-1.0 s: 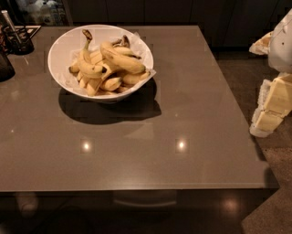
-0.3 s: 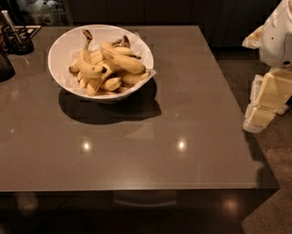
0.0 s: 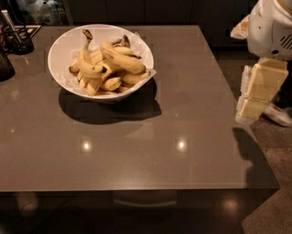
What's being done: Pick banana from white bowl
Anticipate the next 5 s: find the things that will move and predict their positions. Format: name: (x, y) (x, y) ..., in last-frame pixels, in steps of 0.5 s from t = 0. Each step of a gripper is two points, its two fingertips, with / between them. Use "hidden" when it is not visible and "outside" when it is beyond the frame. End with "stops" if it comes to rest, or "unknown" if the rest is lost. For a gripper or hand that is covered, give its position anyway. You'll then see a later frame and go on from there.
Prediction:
robot gripper: (241, 121)/(232, 35) (246, 119)/(225, 28) (232, 112)/(212, 23) (210, 101)/(195, 20) (187, 91)/(178, 16) (164, 78)/(164, 13) (149, 69)/(153, 12) (137, 65)/(142, 13) (120, 62)/(128, 15) (108, 62)/(119, 17) (104, 61)/(118, 20)

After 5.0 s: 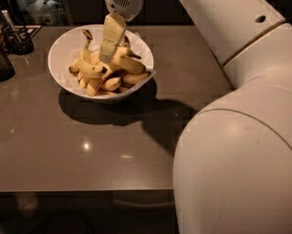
yellow banana: (122, 59) (122, 59) (122, 59) (122, 59) (122, 59) (121, 58) (120, 55) (123, 47) (125, 43) (125, 43) (134, 44)
robot gripper: (104, 61)/(118, 20) (104, 62)/(122, 26) (105, 64)/(124, 32) (106, 66)/(125, 37) (107, 68)/(125, 42) (108, 69)/(124, 46) (110, 66)/(121, 49) (115, 56)/(125, 42) (121, 55)/(133, 38) (121, 54)/(132, 38) (129, 55)/(139, 39)

